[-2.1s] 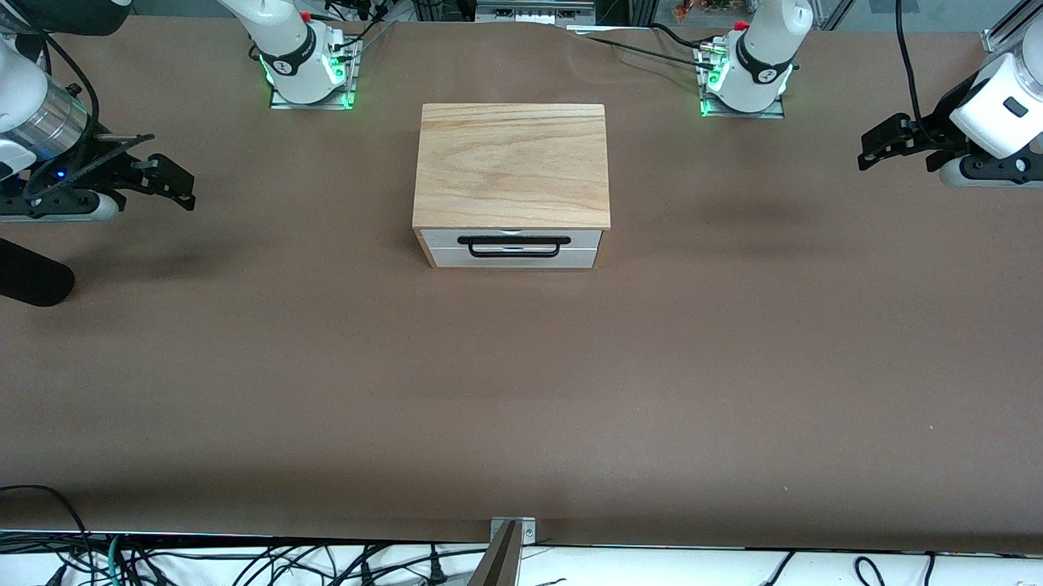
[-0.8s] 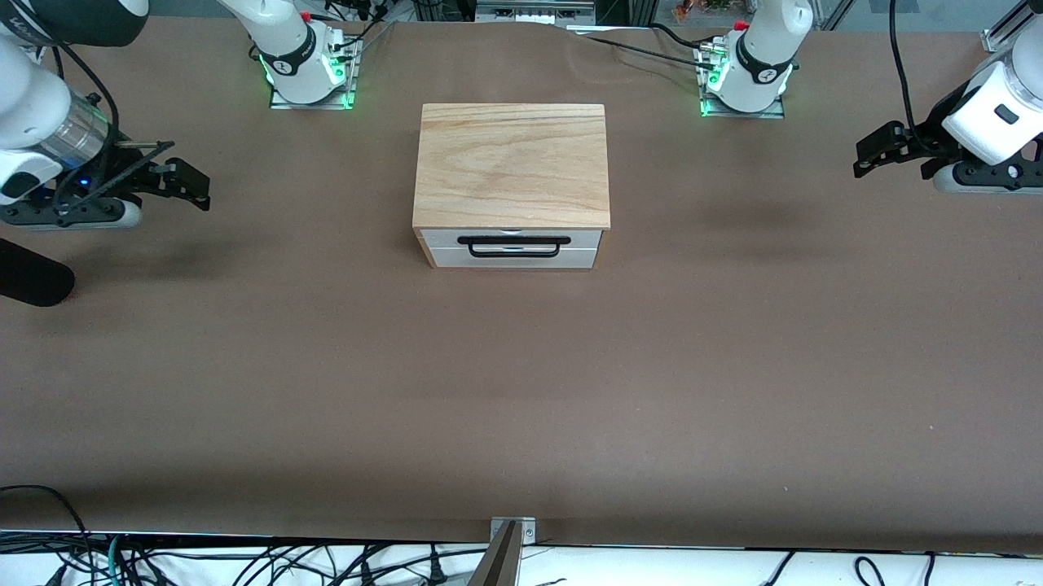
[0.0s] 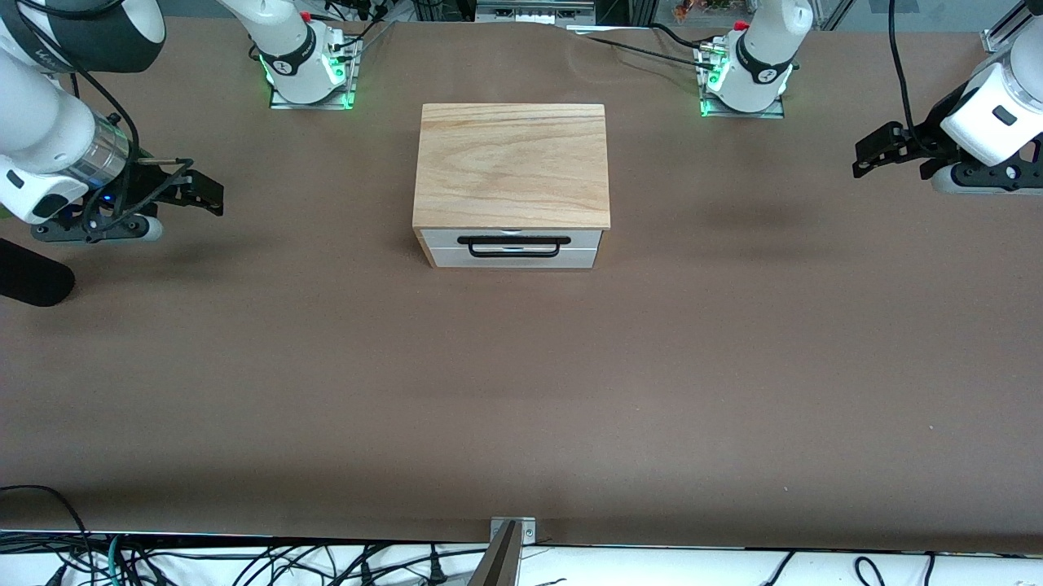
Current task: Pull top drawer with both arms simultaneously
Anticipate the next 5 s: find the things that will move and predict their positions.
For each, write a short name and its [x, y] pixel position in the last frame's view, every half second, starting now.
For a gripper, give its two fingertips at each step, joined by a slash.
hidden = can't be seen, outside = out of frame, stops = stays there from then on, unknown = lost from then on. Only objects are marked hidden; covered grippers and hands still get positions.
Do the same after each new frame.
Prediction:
robot's left gripper: [856, 171]/[918, 172] [856, 171]/[918, 172] [855, 171]/[917, 172] [814, 187]/[868, 191] [724, 231]/[760, 233] [625, 236]/[640, 243] [586, 254]/[591, 266] [563, 252]/[564, 272] [549, 243]/[551, 261] [543, 243]/[544, 254] [543, 246]/[544, 251]
robot's right gripper: [157, 213]/[217, 211] [156, 213]/[216, 211] [243, 223]/[287, 217] [349, 256]/[369, 249] [418, 283]/[423, 264] [464, 270]/[466, 254] [477, 258]/[479, 246] [484, 248]/[485, 242] stops

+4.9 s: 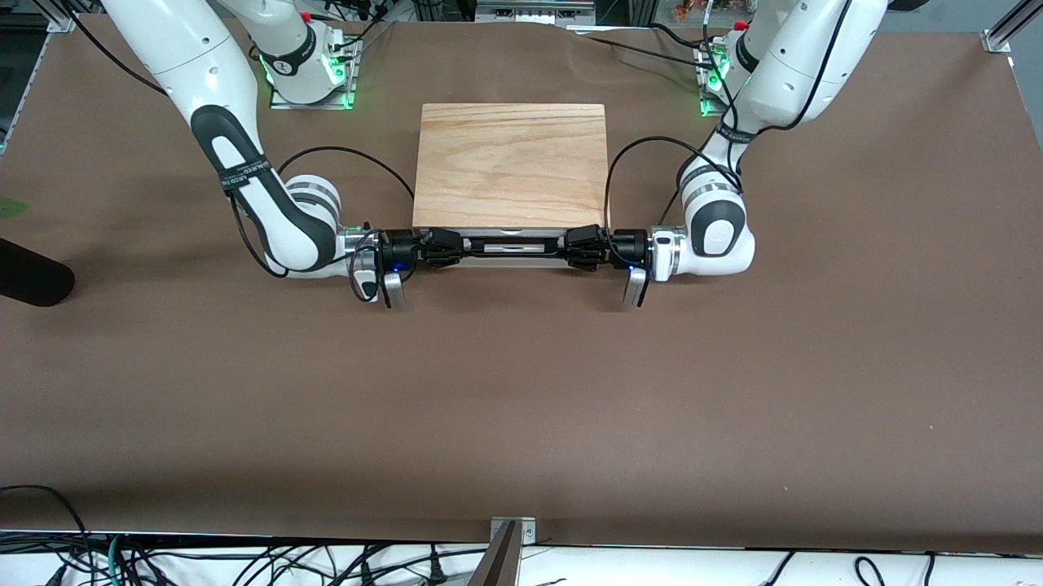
wooden drawer with white front and black handle: [512, 184] [512, 184] [512, 187] [512, 194] [512, 209] [513, 226] [513, 245] [513, 261] [512, 263] stops
robot's left gripper: [543, 246]/[544, 252] [544, 246]/[544, 251] [545, 247]/[545, 251] [545, 252]/[545, 256] [546, 266]/[545, 270] [546, 287]/[546, 291] [547, 311]/[547, 314] [547, 327]/[545, 330] [546, 329]/[545, 333] [557, 338]/[555, 346] [569, 343]/[567, 353]
robot's right gripper: [484, 248]/[485, 244] [484, 248]/[485, 244] [486, 250]/[486, 246] [486, 255]/[487, 251] [487, 269]/[487, 266] [487, 290]/[487, 287] [487, 314]/[487, 311] [486, 330]/[486, 327] [486, 331]/[486, 329] [482, 333]/[482, 331] [478, 337]/[476, 331]

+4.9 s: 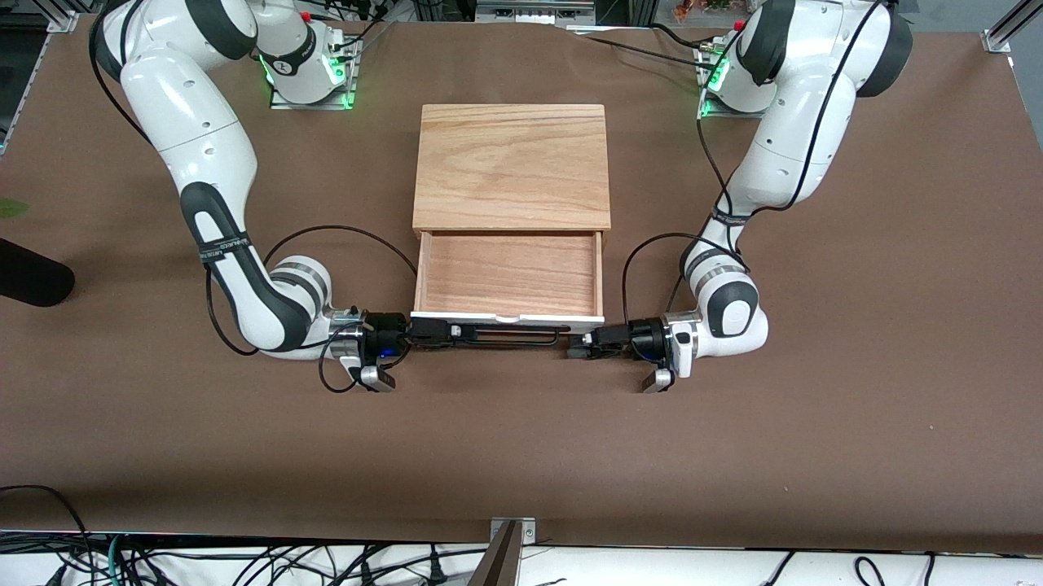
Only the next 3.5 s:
robot's left gripper: [568, 342]/[565, 352] [578, 348]/[575, 357] [605, 343]/[607, 353] [631, 319]/[637, 332] [691, 271]/[710, 290] [757, 197]/[800, 217] [809, 165]/[865, 175] unknown
robot's right gripper: [479, 335]/[478, 331] [471, 342]/[466, 329] [464, 347]/[459, 333] [423, 341]/[431, 323] [328, 332]/[358, 306] [190, 270]/[245, 255] [116, 208]/[180, 206] unknown

